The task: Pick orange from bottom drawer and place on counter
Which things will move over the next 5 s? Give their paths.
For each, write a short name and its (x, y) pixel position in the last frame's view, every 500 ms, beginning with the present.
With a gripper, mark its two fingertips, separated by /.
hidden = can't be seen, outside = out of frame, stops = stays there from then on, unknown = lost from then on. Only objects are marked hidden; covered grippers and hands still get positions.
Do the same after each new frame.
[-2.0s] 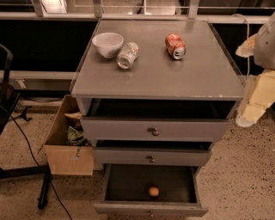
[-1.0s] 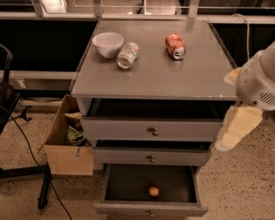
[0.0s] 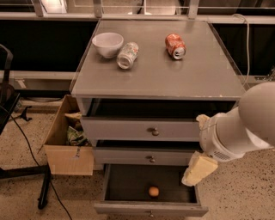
robot gripper: (197, 118)/(186, 183) (196, 123)/(187, 183) (197, 127)/(189, 182) (200, 131)/(191, 181) (203, 134)/(194, 180) (204, 140)/(195, 184) (205, 155)/(197, 196) (202, 163)/(195, 204) (197, 167)/(193, 207) (192, 169)/(190, 207) (184, 171)/(183, 208)

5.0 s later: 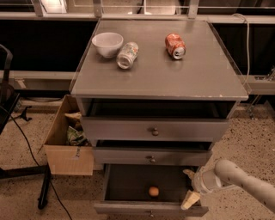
robot gripper: (184, 171)/(183, 208) (184, 171)/(183, 208) (180, 171)/(180, 208) (174, 176)/(174, 202) (169, 179)/(169, 198) (170, 175)/(170, 202) (171, 171)/(170, 207) (168, 176)/(167, 202) (166, 179)/(165, 200) (164, 181)/(163, 200) (162, 181)/(161, 202)

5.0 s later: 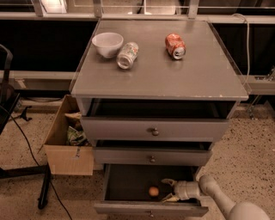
orange: (154, 192) (154, 192) (154, 192) (154, 192) (154, 192) (154, 192) (153, 194) (153, 193) (153, 192) (156, 187) (161, 180)
robot gripper: (162, 181)/(161, 202) (159, 182)/(159, 202) (156, 183)/(156, 202) (153, 184)/(154, 201) (152, 184)/(153, 201) (151, 185)/(152, 201) (150, 188)/(151, 200) (150, 187)/(150, 200) (150, 186)/(150, 199) (152, 180)/(152, 194) (156, 173)/(156, 187)

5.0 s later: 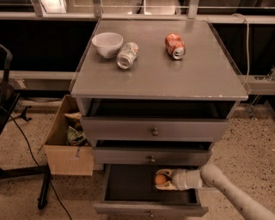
orange: (161, 180) (164, 175) (164, 173) (167, 165) (172, 150) (175, 140) (178, 130) (179, 115) (180, 96) (181, 77) (178, 70)
robot gripper: (156, 173)/(156, 187) (160, 167)/(160, 182) (159, 165)/(159, 180) (162, 157)/(161, 173) (167, 141)/(165, 159) (169, 131)/(168, 150) (172, 120)/(171, 140) (173, 105)/(171, 125) (174, 85)/(172, 106) (176, 66)/(173, 86) (173, 58)/(169, 78)

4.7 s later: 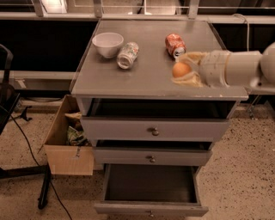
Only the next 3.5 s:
orange: (182, 71) (176, 69) (171, 67) (167, 68) (166, 74) stops
robot gripper: (176, 59)/(173, 80) (171, 58)/(167, 77) (167, 57)/(162, 74) (163, 58)/(158, 75) (162, 64)/(157, 80) (162, 64)/(157, 80) (168, 56)/(157, 84) (174, 47)/(157, 88)

